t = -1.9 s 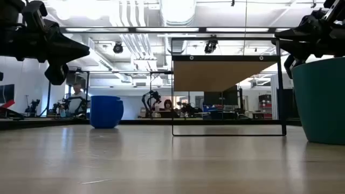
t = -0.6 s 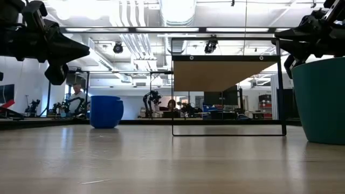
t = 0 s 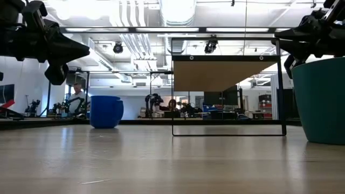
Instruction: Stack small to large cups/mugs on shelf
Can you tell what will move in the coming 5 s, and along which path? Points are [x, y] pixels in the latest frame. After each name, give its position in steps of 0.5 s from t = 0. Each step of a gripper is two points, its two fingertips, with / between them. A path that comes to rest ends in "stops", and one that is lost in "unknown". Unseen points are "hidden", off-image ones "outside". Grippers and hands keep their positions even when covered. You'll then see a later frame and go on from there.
robot's left gripper: [89, 55]/[89, 53] [90, 54]/[90, 52] [91, 34]/[91, 32] [85, 26]/[85, 25] [97, 8]/[97, 7] [87, 30]/[87, 30] [96, 57]/[96, 57] [93, 65]/[93, 64] [30, 24]/[28, 21] outside outside
robot's right gripper: [275, 36]/[273, 41] [274, 37]/[272, 41] [268, 41]/[267, 46] [274, 13]/[272, 18] outside outside outside outside outside outside outside

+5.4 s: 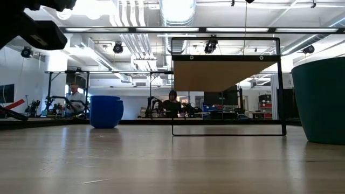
clear plastic cup: hidden hidden hidden hidden hidden hidden hidden [138, 43] [182, 43] [191, 50] [192, 53]
robot's left gripper: outside outside outside outside outside outside [59, 41]/[59, 41] [147, 23]/[147, 23] [184, 36]/[184, 36] [186, 42]/[186, 42] [184, 50]/[184, 50]
robot's right gripper: outside outside outside outside outside outside outside outside [225, 17]/[227, 18] [212, 39]/[214, 41] [208, 52]/[210, 55]

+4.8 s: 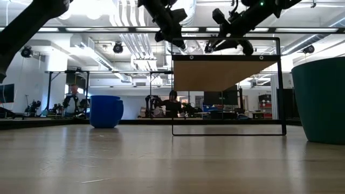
clear plastic cup: [191, 52] [192, 54] [194, 55] [195, 56] [195, 57] stops
robot's left gripper: [183, 48]/[183, 48] [183, 52]/[183, 52] [185, 55]/[185, 55] [188, 56]/[188, 56] [187, 61]/[187, 61] [192, 56]/[192, 56] [194, 56]/[194, 56] [196, 59]/[196, 59] [193, 62]/[193, 62] [190, 64]/[190, 64] [189, 66]/[189, 66]
robot's right gripper: [211, 47]/[213, 49] [201, 60]/[203, 62] [202, 64]/[204, 66] [205, 69]/[207, 71] [208, 73]/[210, 74] [208, 73]/[211, 74] [208, 72]/[210, 74] [208, 73]/[211, 75] [204, 77]/[206, 79] [202, 78]/[204, 80] [205, 72]/[207, 74]

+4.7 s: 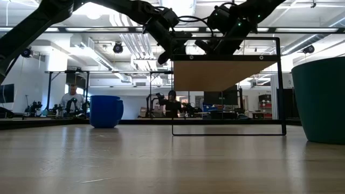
robot's left gripper: [190, 65]/[190, 65] [189, 66]/[189, 66] [190, 64]/[190, 64] [191, 64]/[191, 64] [192, 63]/[192, 62] [191, 63]/[193, 61] [183, 54]/[184, 53] [147, 47]/[147, 44] [120, 70]/[122, 69] [120, 92]/[122, 92] [118, 94]/[119, 95]
robot's right gripper: [203, 77]/[205, 78] [206, 74]/[208, 76] [205, 81]/[207, 82] [204, 80]/[206, 81] [204, 80]/[206, 81] [208, 82]/[210, 83] [222, 70]/[224, 72] [265, 44]/[267, 46] [276, 46]/[277, 49] stops

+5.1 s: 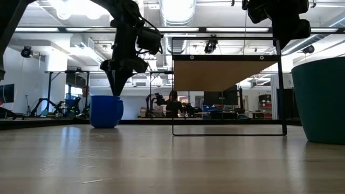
blue mug: [106, 112] [105, 112] [117, 102] [149, 75] [181, 48] [192, 53] [197, 55] stops
robot's left gripper: [116, 95]/[118, 96] [114, 99]/[115, 99] [116, 88]/[116, 88] [138, 24]/[138, 24] [169, 40]/[169, 40] [184, 47]/[184, 47] [186, 47]/[186, 47] stops
robot's right gripper: [276, 47]/[278, 50] [276, 47]/[278, 50] [276, 47]/[277, 50] [269, 50]/[271, 52] [246, 50]/[249, 51] [223, 42]/[226, 43] [221, 45]/[223, 47] [215, 52]/[217, 54] [214, 56]/[217, 58] [215, 57]/[217, 58] [217, 58]/[219, 60]

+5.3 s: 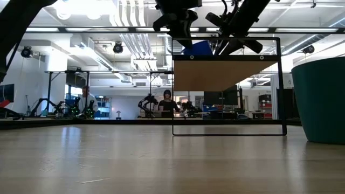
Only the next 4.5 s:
dark green cup: [334, 101] [334, 101] [334, 101] [334, 101] [334, 101] [334, 101] [334, 101] [334, 101] [327, 88] [291, 27]
robot's left gripper: [190, 48]/[190, 48] [193, 46]/[192, 47] [196, 45]/[195, 46] [192, 34]/[191, 35] [159, 22]/[159, 22] [156, 21]/[156, 20] stops
robot's right gripper: [215, 57]/[217, 59] [214, 56]/[217, 58] [215, 57]/[217, 59] [228, 54]/[231, 56] [305, 27]/[307, 31] [325, 52]/[328, 54] [329, 70]/[331, 71] [334, 76]/[336, 77] [335, 75]/[335, 75] [302, 11]/[302, 11]

